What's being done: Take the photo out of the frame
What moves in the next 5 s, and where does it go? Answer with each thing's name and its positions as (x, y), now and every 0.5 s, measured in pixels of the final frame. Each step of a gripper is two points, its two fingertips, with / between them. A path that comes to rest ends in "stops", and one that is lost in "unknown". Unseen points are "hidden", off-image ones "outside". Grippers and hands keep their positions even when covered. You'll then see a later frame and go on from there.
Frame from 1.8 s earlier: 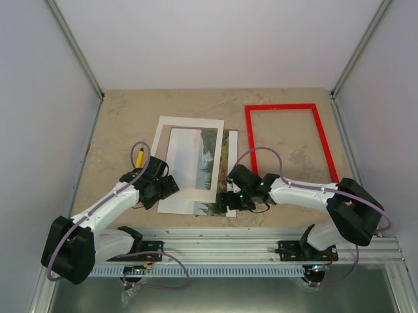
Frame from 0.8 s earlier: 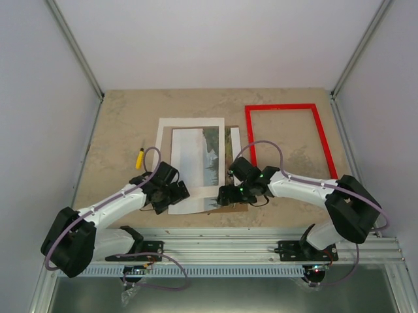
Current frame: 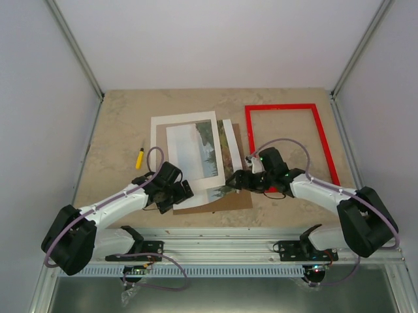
landscape photo: (203, 162) (200, 159) (199, 158) (195, 155) (196, 154) (196, 153) (196, 153) (197, 152) stops
white mat border: (185, 152) (182, 149) (181, 149) (177, 146) (174, 146) (174, 145) (174, 145) (174, 145) (175, 144) stops
robot's left gripper: (173, 205)/(193, 194) (174, 203)/(194, 192) (177, 198)/(194, 185) (177, 203)/(191, 187) (178, 197)/(194, 183) (165, 189)/(185, 176) (170, 199)/(182, 184) (176, 192)/(183, 181) (180, 194)/(184, 184) (184, 190)/(185, 188) (186, 178)/(186, 178)
robot's right gripper: (226, 183)/(241, 186) (224, 177)/(238, 180) (222, 178)/(235, 180) (226, 172)/(238, 174) (222, 165)/(235, 167) (226, 162)/(242, 162) (225, 169)/(240, 170) (225, 170)/(240, 170) (226, 170)/(240, 171) (227, 168)/(241, 171) (228, 172)/(241, 177)

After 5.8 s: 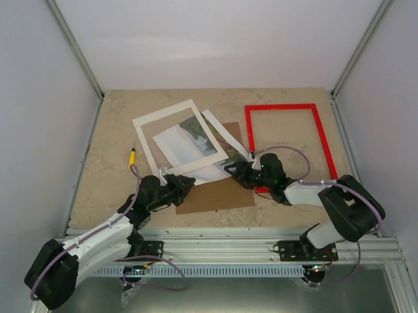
landscape photo: (200, 148) (203, 150) (224, 151) (256, 130) (272, 120) (274, 122) (275, 126) (272, 132) (264, 141) (244, 153) (236, 166)
robot's left gripper: (195, 180)/(195, 180) (199, 183)/(199, 183) (196, 189)/(197, 176) (207, 182)/(210, 164) (233, 165)/(234, 146) (246, 171)/(245, 150) (250, 163)/(248, 151) (247, 156)/(247, 156) (240, 154)/(240, 154) (225, 148)/(225, 148) (216, 171)/(216, 171)
robot's right gripper: (225, 168)/(231, 175) (233, 170)/(233, 170) (249, 159)/(249, 159) (272, 131)/(272, 131) (273, 128)/(273, 128) (274, 127)/(274, 127) (274, 134)/(274, 134) (278, 139)/(278, 140) (278, 149)/(289, 157) (286, 158)/(305, 164) (268, 155)/(290, 154)

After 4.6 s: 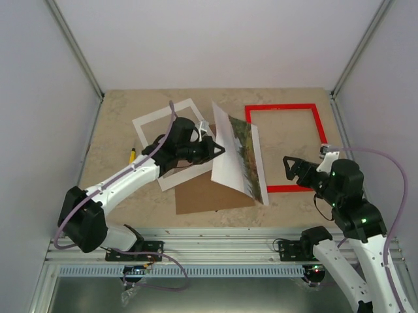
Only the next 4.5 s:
landscape photo: (239, 156) (235, 169) (231, 182) (231, 173) (231, 168) (228, 169) (221, 171) (215, 173) (209, 174) (209, 174)
robot's left gripper: (224, 151)/(224, 151) (212, 174)/(212, 174) (198, 171)/(198, 171) (199, 152)/(199, 152) (198, 132)/(209, 144) (187, 120)/(209, 127) (154, 135)/(175, 126) (143, 146)/(162, 135) (131, 151)/(150, 141) (104, 153)/(126, 145)
robot's right gripper: (285, 158)/(305, 163) (266, 154)/(287, 152) (256, 152)/(274, 153) (256, 158)/(274, 161) (265, 154)/(285, 157) (262, 159)/(281, 163) (251, 175)/(270, 176) (240, 190)/(259, 188) (269, 159)/(292, 159) (300, 140)/(330, 142)

